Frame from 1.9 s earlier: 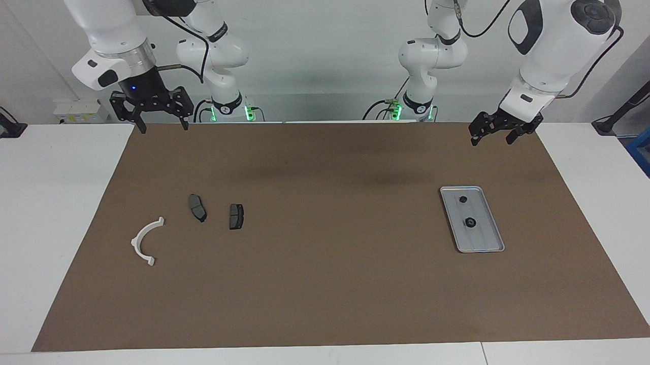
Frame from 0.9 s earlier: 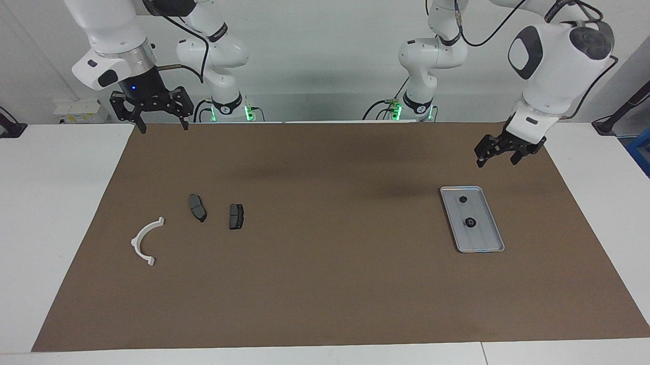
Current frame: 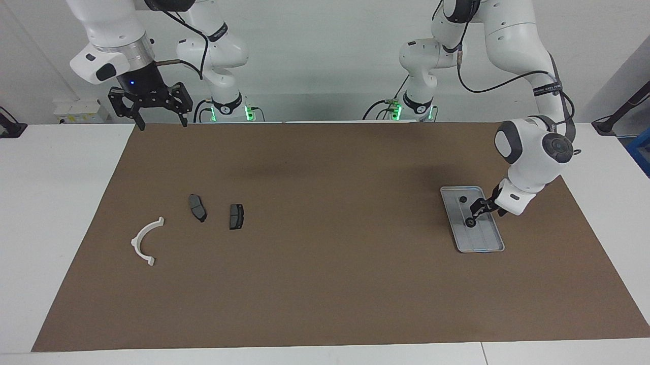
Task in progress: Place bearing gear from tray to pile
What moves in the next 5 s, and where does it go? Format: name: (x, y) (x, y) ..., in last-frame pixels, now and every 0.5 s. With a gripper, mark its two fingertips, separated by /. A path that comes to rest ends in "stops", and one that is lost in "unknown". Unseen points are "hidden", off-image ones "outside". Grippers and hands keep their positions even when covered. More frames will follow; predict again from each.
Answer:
larger black bearing gear: (470, 222) (470, 222) (470, 222) (452, 220) (386, 214) (365, 216) stops
robot's left gripper: (477, 217)/(501, 213) (466, 224)/(486, 219) (466, 223)/(480, 220) (462, 221)/(471, 219) (379, 215)/(388, 210) (359, 222)/(367, 218) (359, 219)/(379, 209) (428, 195)/(454, 191) (452, 196)/(478, 194) (458, 197)/(475, 195) (456, 198)/(470, 195)
robot's right gripper: (144, 128)/(183, 125) (144, 125)/(183, 122) (143, 128)/(182, 126) (152, 164)/(189, 161) (153, 171)/(190, 167) (153, 170)/(190, 167) (158, 170)/(195, 167) (226, 175)/(260, 176) (293, 188)/(323, 192) (326, 200)/(354, 207) (343, 209)/(370, 215)

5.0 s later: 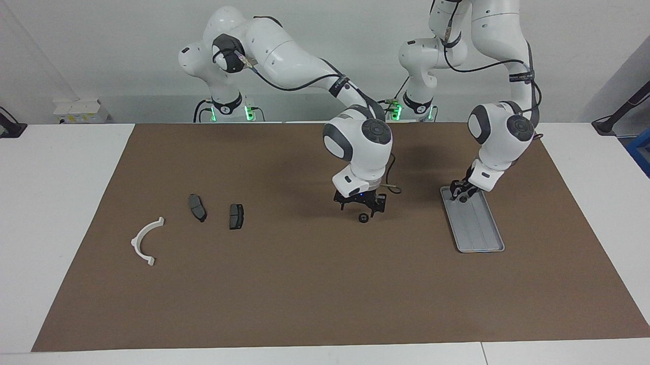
larger black bearing gear: (363, 218) (363, 218) (363, 218) (363, 218) (359, 217) (287, 208) (245, 203) (181, 252) (189, 266) (193, 274) (193, 274)
smaller black bearing gear: (463, 199) (463, 199) (464, 197) (476, 180) (473, 181) (437, 183) (415, 185) (354, 213) stops
robot's left gripper: (456, 198)/(470, 195) (460, 198)/(466, 197) (463, 196)/(469, 195) (475, 179)/(481, 177) (472, 178)/(479, 177) (452, 181)/(458, 179) (383, 191)/(389, 188) (352, 214)/(358, 211) (352, 217)/(366, 210) (425, 186)/(450, 174) (470, 147)/(497, 141)
robot's right gripper: (342, 209)/(370, 215) (348, 212)/(374, 218) (350, 214)/(374, 219) (354, 216)/(371, 219) (358, 217)/(368, 219) (317, 213)/(328, 215) (191, 213)/(206, 211) (176, 251)/(189, 250) (178, 270)/(190, 268) (187, 274)/(199, 273) (189, 267)/(214, 265)

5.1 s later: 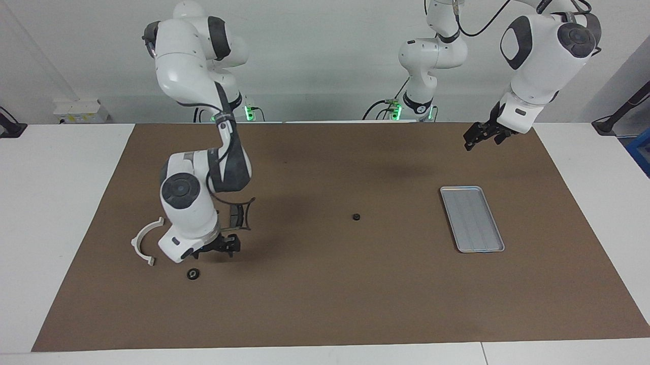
smaller black bearing gear: (356, 216) (356, 216) (356, 216) (356, 216) (356, 216) (356, 216) (356, 216) (275, 235) (233, 254) (226, 259) (226, 259)
robot's left gripper: (470, 148)/(497, 141) (478, 160)/(506, 153) (476, 158)/(505, 153) (475, 158)/(504, 153) (476, 157)/(505, 152) (479, 147)/(509, 142) stops
robot's right gripper: (196, 259)/(226, 257) (296, 201)/(325, 207) (336, 196)/(363, 204) (341, 207)/(367, 214) (341, 213)/(367, 220) (346, 216)/(364, 221) (352, 218)/(358, 220) (277, 233)/(285, 233) (229, 259)/(236, 259) (223, 262)/(230, 261) (213, 260)/(241, 258)

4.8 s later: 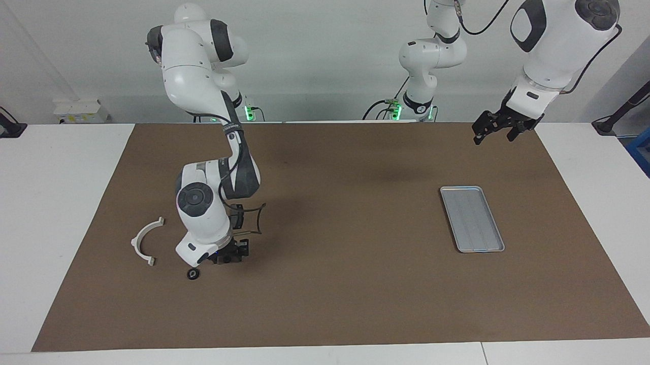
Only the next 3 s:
robot's right gripper: (218, 261)/(238, 259) (210, 260)/(241, 257) (199, 253)/(232, 251) (171, 205)/(207, 204) (160, 139)/(198, 135) (161, 132)/(198, 129) (160, 131)/(197, 129)

